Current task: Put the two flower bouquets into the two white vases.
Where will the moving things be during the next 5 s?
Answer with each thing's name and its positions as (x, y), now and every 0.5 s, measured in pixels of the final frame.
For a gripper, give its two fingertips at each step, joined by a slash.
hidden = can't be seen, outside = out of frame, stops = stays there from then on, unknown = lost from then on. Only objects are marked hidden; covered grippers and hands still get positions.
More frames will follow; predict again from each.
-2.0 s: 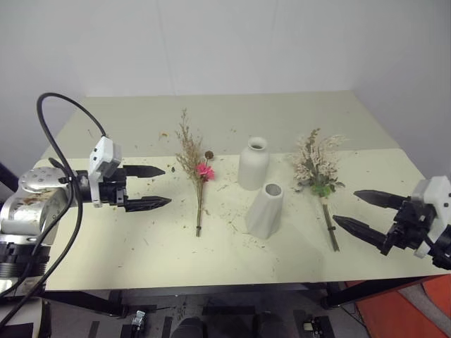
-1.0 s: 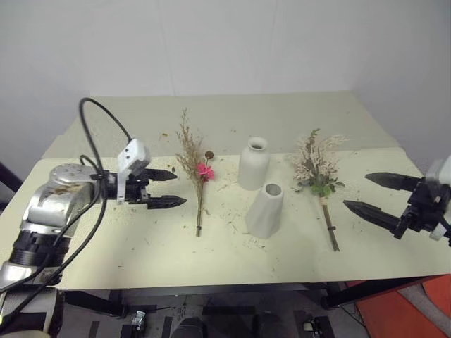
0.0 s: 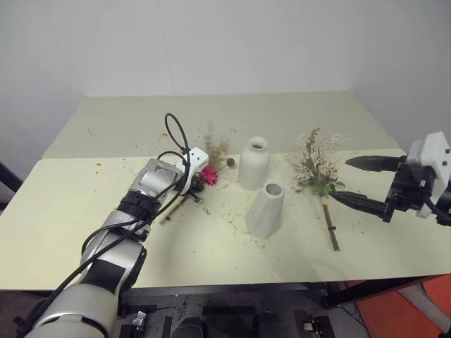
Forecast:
dried bouquet with bright pink flowers: (203, 169) (208, 111) (231, 50) (265, 44) (280, 48) (276, 62) (272, 75) (276, 88) (277, 89) (273, 89) (273, 89)
left gripper: (199, 186)/(202, 189) (209, 132)/(212, 135) (240, 76)/(243, 78) (275, 59)/(278, 62) (288, 64)/(291, 66) (281, 84)/(284, 86) (272, 96)/(279, 100) (251, 107)/(271, 121) (210, 131)/(224, 155) (185, 157)/(185, 193) (176, 163)/(175, 200)
right gripper: (345, 163)/(328, 193) (343, 162)/(326, 192) (343, 164)/(323, 193) (349, 168)/(325, 196) (354, 172)/(328, 199) (357, 171)/(330, 196) (361, 163)/(333, 186) (362, 163)/(333, 185) (353, 165)/(328, 186) (333, 178)/(317, 192) (321, 186)/(311, 199)

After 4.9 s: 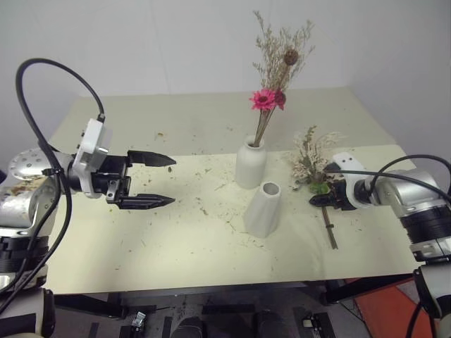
cream bouquet with pale pink roses: (316, 177) (322, 161) (360, 60) (324, 63) (311, 71) (305, 78) (306, 76) (305, 74) (302, 77) (299, 83) (291, 93)
right gripper: (321, 187)/(309, 202) (325, 182)/(323, 184) (340, 96)/(335, 98) (302, 98)/(298, 100) (287, 107)/(283, 110) (279, 124)/(274, 127) (280, 121)/(276, 123) (280, 118)/(276, 121) (277, 121)/(273, 124) (278, 129)/(273, 131) (271, 140)/(266, 143)

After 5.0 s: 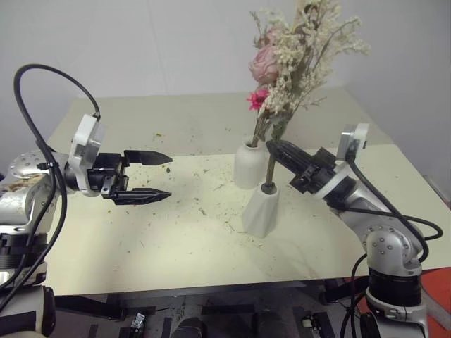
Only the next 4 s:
cream bouquet with pale pink roses: (291, 93) (286, 101) (284, 102) (284, 103) (271, 124) (271, 142) (271, 146) stops
left gripper: (173, 160)/(172, 194) (172, 161)/(171, 194) (173, 161)/(172, 195) (174, 162)/(174, 196) (175, 163)/(174, 196) (172, 164)/(173, 197) (169, 165)/(171, 197) (167, 166)/(169, 197) (166, 167)/(168, 196)
right gripper: (271, 140)/(266, 143) (279, 148)/(262, 156) (277, 151)/(262, 162) (276, 151)/(264, 165) (279, 156)/(273, 171) (328, 177)/(315, 193) (353, 179)/(336, 196) (368, 175)/(350, 193) (378, 173)/(359, 192)

